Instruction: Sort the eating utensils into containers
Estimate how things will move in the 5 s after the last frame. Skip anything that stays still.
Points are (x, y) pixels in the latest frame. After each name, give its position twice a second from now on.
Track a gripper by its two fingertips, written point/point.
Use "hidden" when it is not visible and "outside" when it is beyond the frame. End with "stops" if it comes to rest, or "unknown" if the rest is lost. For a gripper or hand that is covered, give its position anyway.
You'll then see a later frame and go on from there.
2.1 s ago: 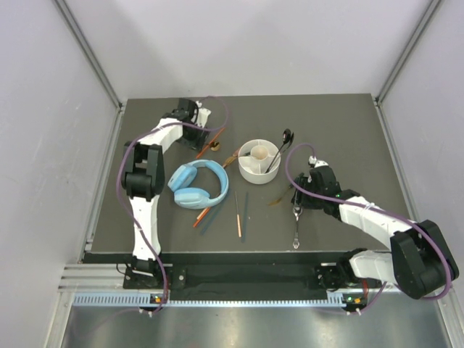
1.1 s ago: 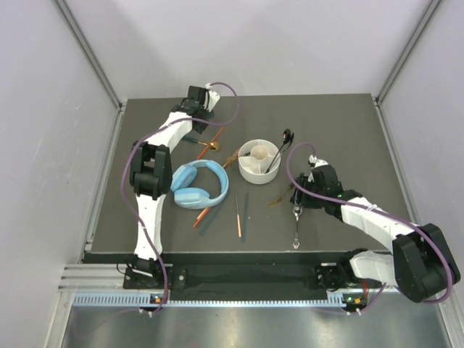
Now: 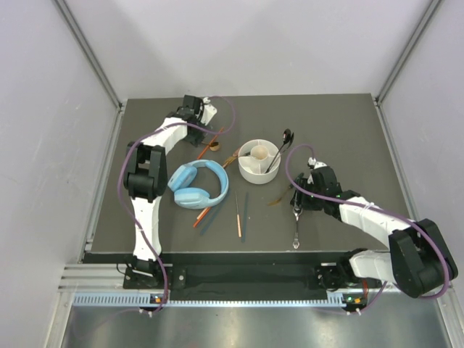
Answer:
robot's left gripper: (183, 133)/(195, 143) (183, 134)/(194, 143) (188, 137)/(198, 145) (189, 140)/(198, 147) (183, 136)/(196, 141) (165, 105)/(183, 103) (161, 138)/(177, 133) (165, 137)/(179, 131) (176, 135)/(190, 128) (180, 130)/(194, 123) (182, 147)/(195, 141)
robot's right gripper: (292, 202)/(303, 203) (292, 204)/(303, 205) (292, 204)/(303, 205) (292, 204)/(302, 205) (294, 196)/(305, 197) (307, 163)/(320, 165) (301, 126)/(315, 127) (272, 64)/(287, 63) (269, 70)/(281, 72) (309, 105)/(323, 111) (312, 174)/(326, 179)

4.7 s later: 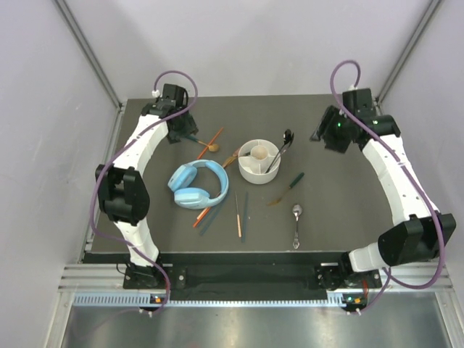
silver spoon: (297, 226) (297, 226) (297, 226) (298, 226) (306, 227) (305, 187) (294, 145) (284, 139) (277, 145) (274, 147) (274, 148)
robot's left gripper: (180, 140)/(194, 134) (181, 156)/(195, 150) (173, 154)/(187, 147) stops
robot's right gripper: (312, 138)/(325, 145) (309, 198)/(322, 203) (298, 217)/(311, 220) (297, 217)/(306, 218) (305, 221)/(306, 222) (309, 181)/(309, 181) (294, 132)/(295, 132) (281, 124)/(281, 124) (274, 141)/(274, 141) (269, 149)/(271, 149) (268, 152)/(273, 152)

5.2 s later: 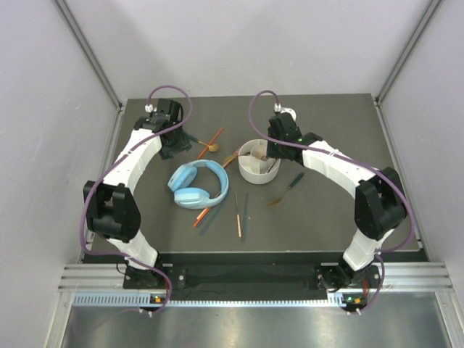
silver spoon: (274, 148) hidden hidden (289, 176) (289, 177) (289, 177) (291, 176) (294, 170) (296, 155) (297, 138) (295, 131)
gold fork with green handle: (286, 189) (286, 189) (286, 189) (286, 189) (286, 189) (289, 191) (293, 194) (295, 194) stops
black spoon: (281, 154) (280, 161) (276, 169) (268, 174) (258, 174) (252, 172) (251, 172) (251, 172) (252, 172) (253, 172) (257, 173)
black fork: (281, 155) (280, 162) (276, 170) (268, 175) (258, 175) (252, 174) (251, 173) (251, 173) (252, 173) (253, 173) (257, 174)
gold fork with dark handle: (239, 155) (240, 150) (245, 144) (255, 140) (265, 141) (270, 143) stops
robot's left gripper: (173, 156)/(187, 150) (173, 156)/(187, 150) (173, 157)/(187, 150) (173, 157)/(187, 150) (174, 156)/(188, 150) (174, 157)/(188, 150) (175, 157)/(189, 151) (175, 157)/(189, 151) (199, 166)/(212, 161) (219, 161)/(232, 157) (230, 171)/(243, 167)
robot's right gripper: (268, 152)/(273, 152) (269, 153)/(274, 153) (265, 135)/(271, 135) (310, 132)/(319, 135) (288, 167)/(297, 169) (287, 176)/(294, 178) (292, 176)/(293, 176) (294, 175)/(294, 175) (295, 147)/(296, 147) (298, 133)/(299, 133) (295, 125)/(295, 125)

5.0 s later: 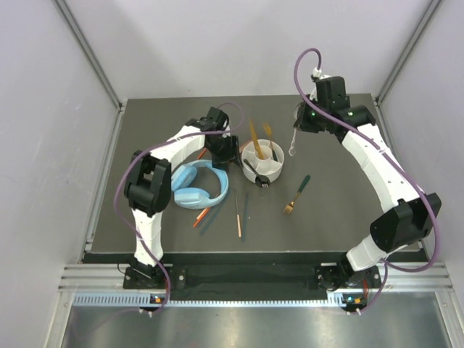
silver spoon: (295, 130) (288, 133) (284, 135) (284, 135) (283, 137) (280, 145) (276, 153) (275, 152) (274, 152) (277, 158) (282, 163)
black spoon: (257, 173) (259, 173) (260, 173) (262, 173) (276, 173) (280, 172) (283, 170) (285, 169) (286, 167) (289, 164) (289, 164)
black fork: (257, 174) (259, 174) (260, 174) (262, 174) (275, 174) (279, 173) (283, 171) (284, 169) (286, 168) hidden hidden
gold knife: (256, 138) (257, 139) (257, 139) (258, 140) (262, 143) (262, 144) (262, 146) stops
gold fork with dark handle: (270, 141) (271, 141) (271, 141) (271, 140) (269, 137) (266, 137) (262, 138) (260, 139) (258, 140) (256, 143) (255, 144)
robot's left gripper: (229, 171)/(242, 167) (230, 171)/(243, 168) (225, 155)/(238, 152) (229, 159)/(242, 156) (239, 172)/(252, 170) (233, 169)/(247, 168) (225, 174)/(239, 172) (222, 180)/(236, 178) stops
robot's right gripper: (296, 125)/(296, 125) (284, 132)/(285, 132) (284, 131)/(284, 131) (284, 132)/(284, 132) (283, 133)/(284, 133) (279, 138)/(279, 138) (274, 150)/(275, 150) (270, 144)/(270, 144) (272, 148)/(272, 148) (273, 160)/(273, 160) (275, 164)/(286, 164)

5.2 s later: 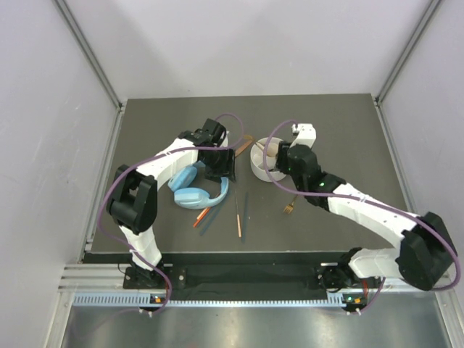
white divided utensil holder: (271, 159) (271, 159) (271, 159) (271, 159) (271, 159) (271, 159) (271, 159) (271, 159) (271, 159) (271, 156) (270, 149)
black spoon: (289, 164) (290, 163) (290, 163) (290, 163) (291, 163) (292, 161) (292, 161) hidden hidden (291, 156) (291, 149)
black fork: hidden hidden (289, 164) hidden (291, 163) (291, 162) hidden hidden hidden hidden (291, 149)
robot's left gripper: (222, 182)/(235, 181) (224, 172)/(237, 171) (221, 171)/(235, 170) (219, 176)/(233, 175) (218, 176)/(232, 176) (213, 175)/(227, 174) (212, 174)/(226, 173) (209, 175)/(223, 173) (208, 177)/(222, 175) (207, 181)/(221, 179) (208, 181)/(221, 179)
robot's right gripper: (278, 154)/(291, 154) (305, 159)/(320, 160) (305, 193)/(318, 192) (300, 203)/(311, 201) (300, 209)/(310, 206) (291, 211)/(301, 207) (273, 196)/(284, 190) (281, 191)/(295, 179) (278, 198)/(294, 182) (281, 201)/(296, 185) (279, 194)/(295, 179)

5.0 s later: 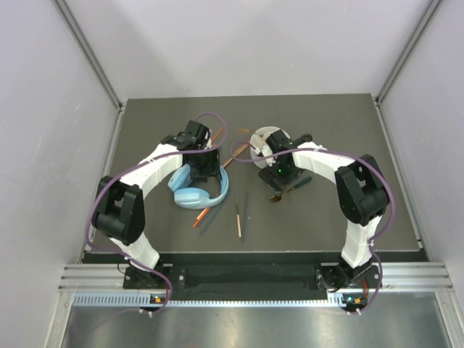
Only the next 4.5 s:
robot's left gripper: (208, 181)/(221, 179) (209, 176)/(223, 175) (209, 172)/(223, 170) (210, 171)/(223, 169) (215, 171)/(228, 169) (212, 175)/(225, 173) (200, 172)/(213, 168) stops
robot's right gripper: (279, 194)/(294, 179) (279, 199)/(296, 186) (279, 210)/(297, 197) (271, 208)/(289, 194) (270, 203)/(289, 191) (263, 220)/(280, 209) (259, 223)/(274, 211) (250, 210)/(264, 197) (255, 194)/(271, 179) (280, 195)/(298, 180)

